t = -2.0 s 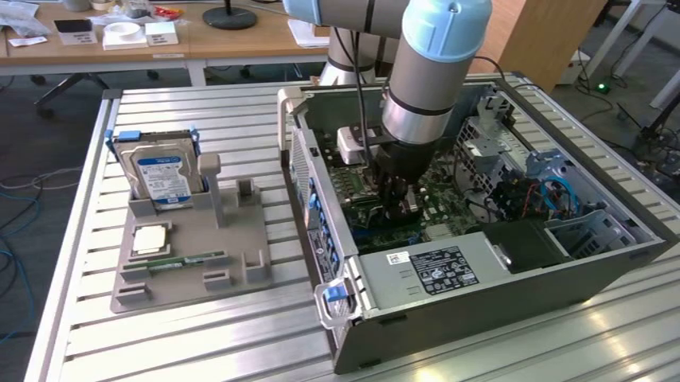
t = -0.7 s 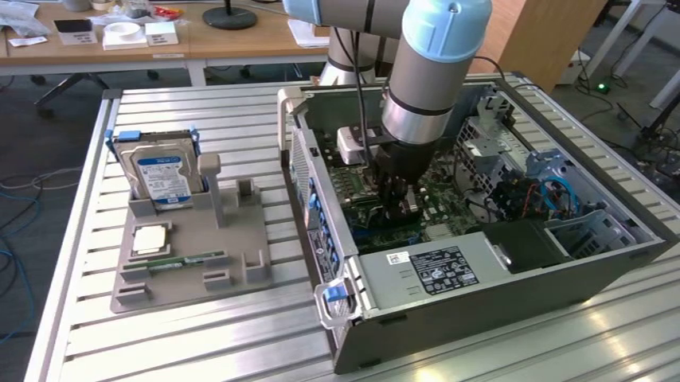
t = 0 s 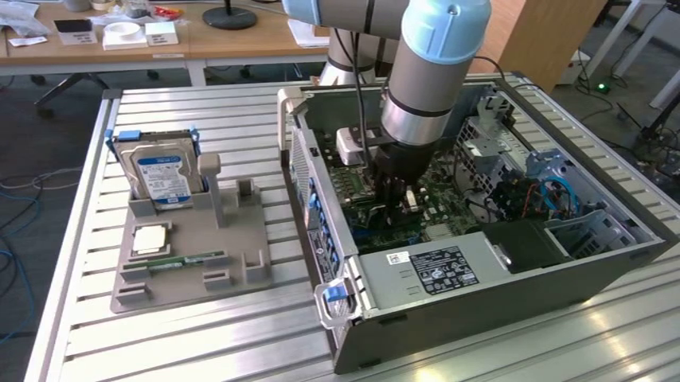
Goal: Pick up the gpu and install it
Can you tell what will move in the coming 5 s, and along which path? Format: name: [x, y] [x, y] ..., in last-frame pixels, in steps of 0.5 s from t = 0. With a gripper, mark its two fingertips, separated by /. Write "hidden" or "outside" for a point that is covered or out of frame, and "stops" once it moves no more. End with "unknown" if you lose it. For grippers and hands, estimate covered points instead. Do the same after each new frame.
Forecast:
gripper: [378, 209]/[385, 226] [377, 205]/[387, 229] [378, 203]/[388, 227] [380, 197]/[390, 221] [382, 190]/[392, 214] [384, 182]/[395, 206] [386, 174]/[397, 198] [388, 167]/[399, 192] stops

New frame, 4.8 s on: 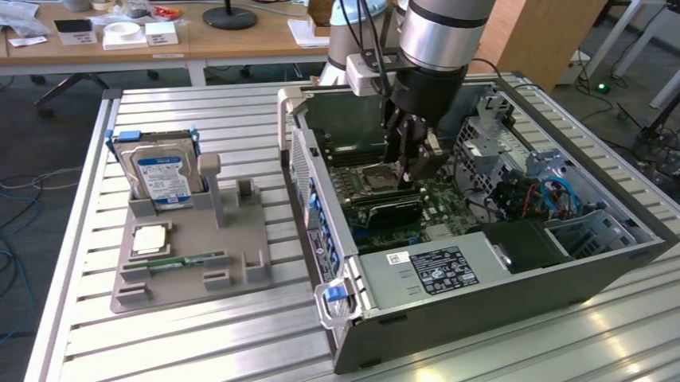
gripper: [389, 163]/[401, 188] [389, 163]/[401, 188] [389, 165]/[400, 187] [391, 171]/[397, 183] [394, 175]/[395, 178] [394, 176]/[394, 177] [394, 176]/[394, 177] [394, 176]/[394, 177] [393, 179]/[393, 180] stops

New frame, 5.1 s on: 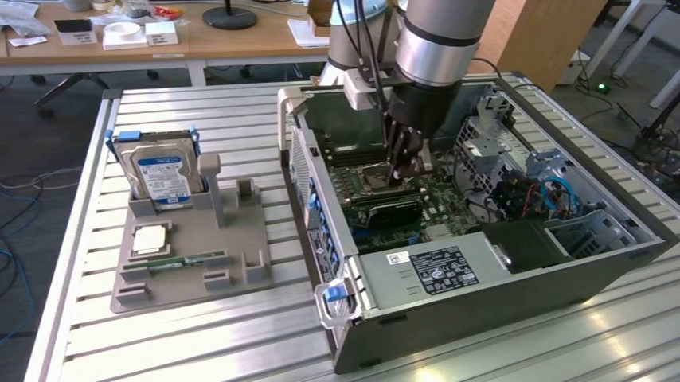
gripper: [391, 184]/[392, 185] [390, 183]/[390, 184] [389, 186]/[389, 186] [387, 189]/[387, 189] [386, 191]/[386, 192] [385, 193]/[385, 194] [385, 194]/[385, 194] stops

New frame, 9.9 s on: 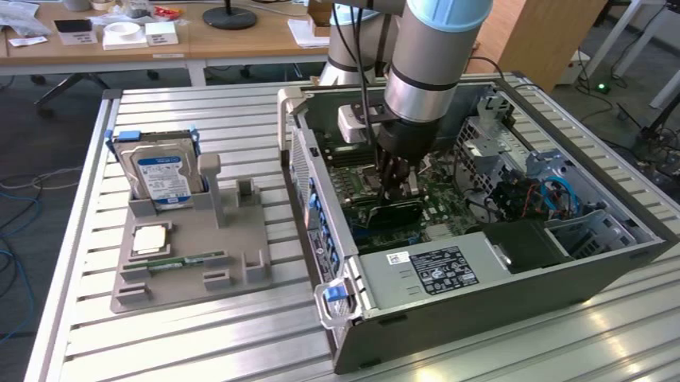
gripper: [383, 203]/[384, 203] [383, 203]/[383, 203] [383, 203]/[383, 204] [382, 203]/[382, 204] [382, 203]/[382, 204] [383, 201]/[383, 202] [384, 198]/[384, 199] [385, 194]/[385, 194] [387, 187]/[387, 188] [389, 181]/[389, 181] [391, 173]/[391, 174]

